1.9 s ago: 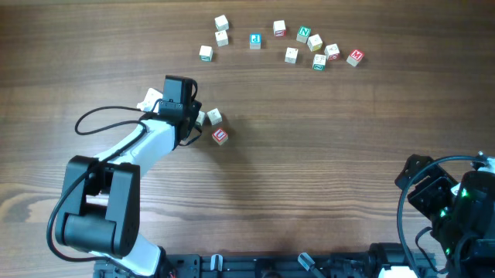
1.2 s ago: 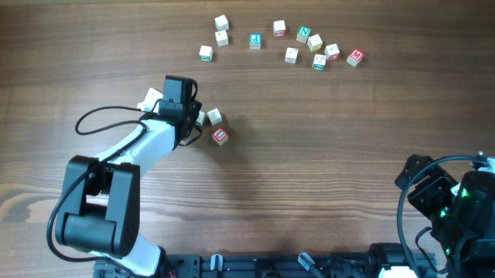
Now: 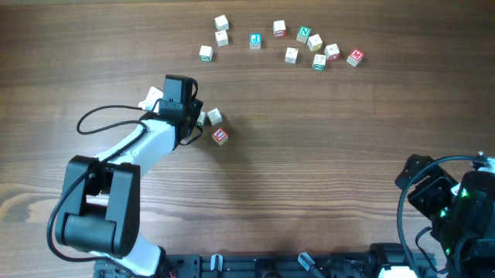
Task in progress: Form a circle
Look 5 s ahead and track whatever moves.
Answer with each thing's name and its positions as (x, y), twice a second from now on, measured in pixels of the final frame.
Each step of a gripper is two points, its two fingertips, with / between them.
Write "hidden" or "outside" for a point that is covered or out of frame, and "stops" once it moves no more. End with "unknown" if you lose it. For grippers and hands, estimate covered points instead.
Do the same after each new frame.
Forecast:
robot's left gripper: (191, 111)/(191, 111) (193, 111)/(193, 111) (192, 108)/(192, 108) (202, 93)/(202, 93) (214, 101)/(214, 101) (210, 80)/(210, 80) (211, 84)/(211, 84) (208, 92)/(208, 92) (211, 96)/(211, 96) (209, 101)/(209, 101) (209, 103)/(209, 103)

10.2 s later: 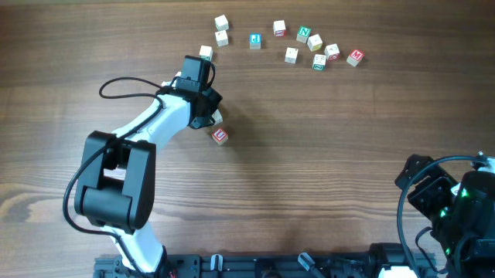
robot's left gripper: (211, 107)/(211, 107) (211, 99)/(211, 98) (219, 88)/(219, 88) (260, 132)/(260, 132) (251, 136)/(268, 133) (246, 139)/(285, 134) (236, 144)/(273, 135) (223, 152)/(254, 138) (215, 152)/(242, 129) (217, 149)/(232, 135) (217, 148)/(231, 135)

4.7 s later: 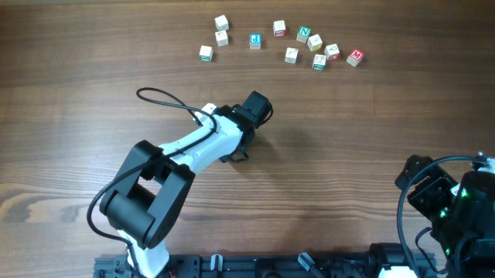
robot's left gripper: (218, 148)/(232, 136) (217, 145)/(231, 133) (221, 144)/(227, 139) (219, 146)/(226, 143) (215, 148)/(223, 145) (210, 150)/(225, 146) (205, 144)/(215, 141) (206, 144)/(216, 142) (208, 142)/(219, 141) (201, 140)/(212, 138) (206, 141)/(217, 139)

